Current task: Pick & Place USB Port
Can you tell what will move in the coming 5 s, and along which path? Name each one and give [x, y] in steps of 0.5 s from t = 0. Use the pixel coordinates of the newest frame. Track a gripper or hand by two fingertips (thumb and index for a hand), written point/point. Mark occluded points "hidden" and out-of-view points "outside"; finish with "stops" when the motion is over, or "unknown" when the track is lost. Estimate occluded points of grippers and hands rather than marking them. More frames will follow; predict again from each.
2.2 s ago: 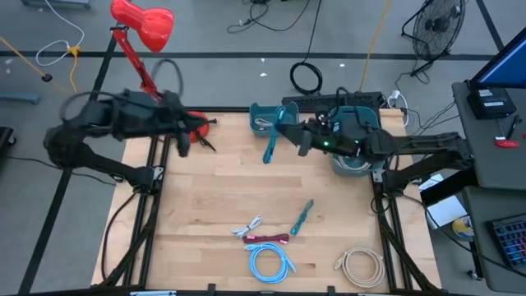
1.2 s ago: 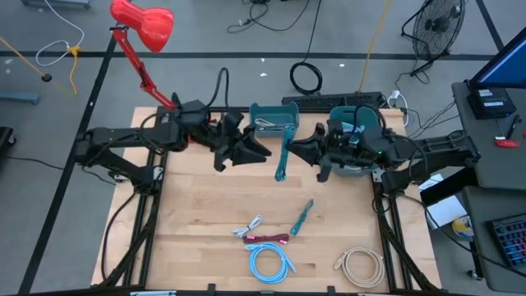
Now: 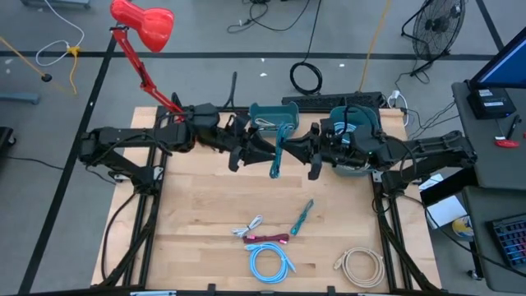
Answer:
teal bundled cable: [279, 150] [277, 149] [275, 147] [272, 135] [269, 123] [268, 116] [271, 122] [274, 126] stops
robot's left gripper: [279, 152]/[275, 160] [279, 152]/[276, 159] [281, 154]/[279, 160] [281, 161]/[281, 162] [278, 154]/[278, 154] [267, 120]/[267, 121] [276, 116]/[276, 117] [271, 123]/[271, 123] [266, 121]/[266, 122] [270, 126]/[270, 127] [268, 122]/[268, 128]
robot's right gripper: [281, 143]/[281, 142] [281, 141]/[281, 140] [277, 140]/[278, 139] [277, 139]/[278, 139] [283, 140]/[284, 135] [296, 149]/[296, 142] [295, 163]/[296, 156] [296, 169]/[298, 163] stops

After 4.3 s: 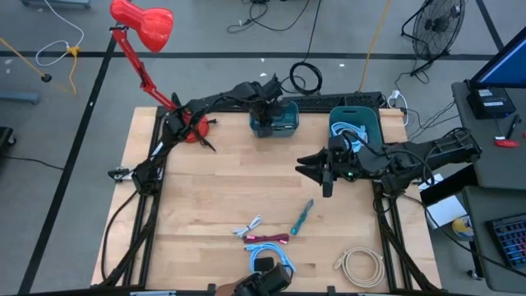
robot's left gripper: [269, 124]/[270, 125] [269, 124]/[269, 128] [269, 112]/[270, 118] [277, 107]/[279, 114] [274, 158]/[273, 166] [259, 204]/[258, 214] [243, 214]/[244, 224] [257, 224]/[259, 233] [267, 225]/[268, 233] [269, 235]/[270, 243] [269, 233]/[270, 241]
robot's right gripper: [296, 167]/[298, 161] [296, 167]/[298, 161] [296, 167]/[298, 161] [296, 167]/[298, 161] [296, 168]/[298, 162] [298, 174]/[300, 168] [306, 189]/[308, 183] [312, 211]/[314, 205] [311, 223]/[312, 217] stops

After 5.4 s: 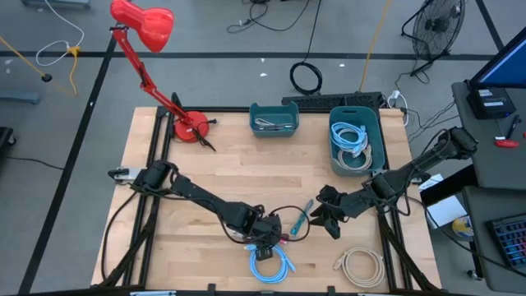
maroon bundled cable: [266, 238] [266, 239] [273, 213] [279, 180] [276, 113] [263, 76] [265, 91] [267, 103] [271, 107] [272, 111] [274, 115]
human hand: outside outside outside outside outside outside outside outside [241, 287]/[238, 273] [248, 284]/[246, 271] [255, 282]/[253, 268]
robot's left gripper: [269, 233]/[270, 241] [266, 237]/[268, 244] [269, 228]/[270, 229] [281, 179]/[282, 180] [279, 112]/[279, 112] [266, 75]/[266, 76] [266, 85]/[266, 86] [268, 102]/[268, 102] [271, 110]/[272, 110] [278, 118]/[278, 119] [277, 117]/[277, 117]
robot's right gripper: [310, 223]/[311, 217] [310, 223]/[311, 217] [311, 222]/[311, 216] [310, 222]/[311, 216] [302, 213]/[301, 208] [292, 182]/[292, 178] [290, 170]/[290, 166] [290, 168]/[290, 165] [290, 169]/[290, 166] stops

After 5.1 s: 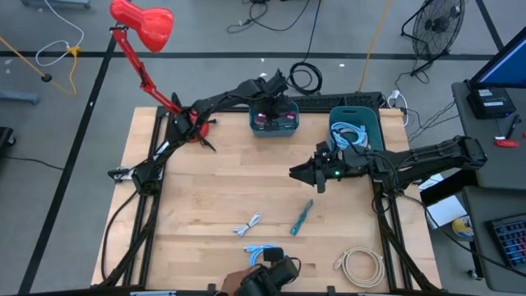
robot's left gripper: [277, 116]/[277, 117] [276, 117]/[276, 117] [275, 111]/[275, 116] [277, 105]/[278, 110] [279, 119]/[280, 123] [267, 155]/[267, 161] [267, 187]/[269, 193] [262, 214]/[264, 221] [261, 213]/[263, 220] [261, 208]/[264, 215] [260, 216]/[263, 222]
robot's right gripper: [290, 173]/[290, 170] [290, 173]/[290, 170] [290, 173]/[290, 170] [290, 173]/[290, 170] [290, 175]/[290, 171] [291, 180]/[291, 177] [301, 203]/[298, 199] [310, 227]/[306, 222] [331, 251]/[329, 248] [363, 254]/[362, 251] [367, 259]/[365, 256]

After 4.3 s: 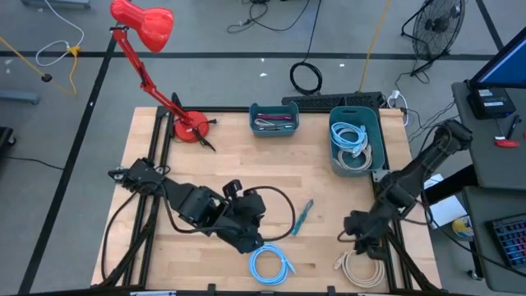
beige coiled cable: [362, 267] [362, 267] [362, 267] [362, 267] [362, 267] [362, 267] [362, 266] [360, 257] [353, 221] [345, 186] [348, 157]
robot's left gripper: [261, 210]/[263, 217] [261, 209]/[264, 216] [262, 223]/[265, 229] [265, 219]/[268, 226] [266, 217]/[269, 223] [266, 217]/[268, 224] [266, 217]/[268, 224] [266, 217]/[268, 224] [267, 213]/[270, 220] [267, 209]/[269, 215] [256, 192]/[257, 198]
robot's right gripper: [356, 256]/[355, 253] [364, 254]/[363, 251] [371, 272]/[370, 270] [361, 254]/[361, 254] [364, 252]/[364, 251] [366, 261]/[362, 252] [362, 258]/[360, 248] [360, 247]/[359, 242] [350, 243]/[350, 241] [324, 192]/[325, 191] [332, 145]/[333, 144]

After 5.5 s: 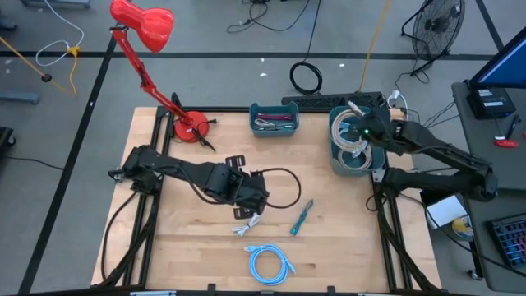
beige coiled cable: [351, 129] [353, 140] [355, 150] stops
robot's right gripper: [364, 126]/[366, 126] [369, 138]/[371, 138] [372, 146]/[374, 146] [370, 155]/[372, 155] [368, 156]/[371, 156] [367, 154]/[371, 154] [365, 152]/[371, 152] [351, 153]/[354, 152] [341, 156]/[341, 156] [356, 157]/[356, 157] [368, 156]/[368, 156]

